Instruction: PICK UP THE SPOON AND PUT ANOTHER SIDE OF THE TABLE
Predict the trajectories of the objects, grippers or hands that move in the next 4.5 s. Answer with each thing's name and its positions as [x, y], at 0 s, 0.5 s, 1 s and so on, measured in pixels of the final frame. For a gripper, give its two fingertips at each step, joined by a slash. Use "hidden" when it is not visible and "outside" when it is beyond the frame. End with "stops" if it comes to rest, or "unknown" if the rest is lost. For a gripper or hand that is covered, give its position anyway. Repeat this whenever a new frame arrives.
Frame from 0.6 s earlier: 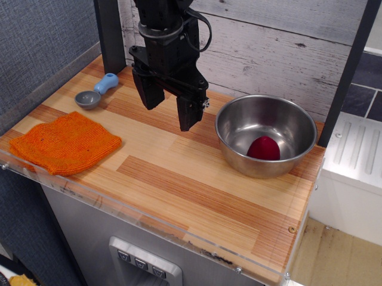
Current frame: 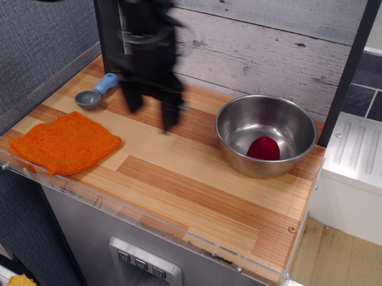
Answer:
gray spoon with blue handle: [96, 92] [96, 92] [96, 92] [98, 93] [101, 95] [143, 133] [186, 171] [203, 194] [204, 202] [204, 202]
steel bowl: [266, 136] [266, 136] [266, 136] [266, 136] [266, 136] [270, 136] [275, 136] stops
red toy fruit: [264, 150] [264, 150] [264, 150] [264, 150] [264, 150] [270, 150] [276, 150] [280, 149] stops
black robot gripper: [134, 111]/[168, 129] [107, 102]/[141, 118] [80, 94]/[113, 106] [79, 92]/[107, 102] [96, 97]/[112, 104] [138, 134]/[154, 142] [179, 172]/[196, 181] [193, 193]/[215, 206] [181, 173]/[213, 188] [163, 121]/[206, 135]

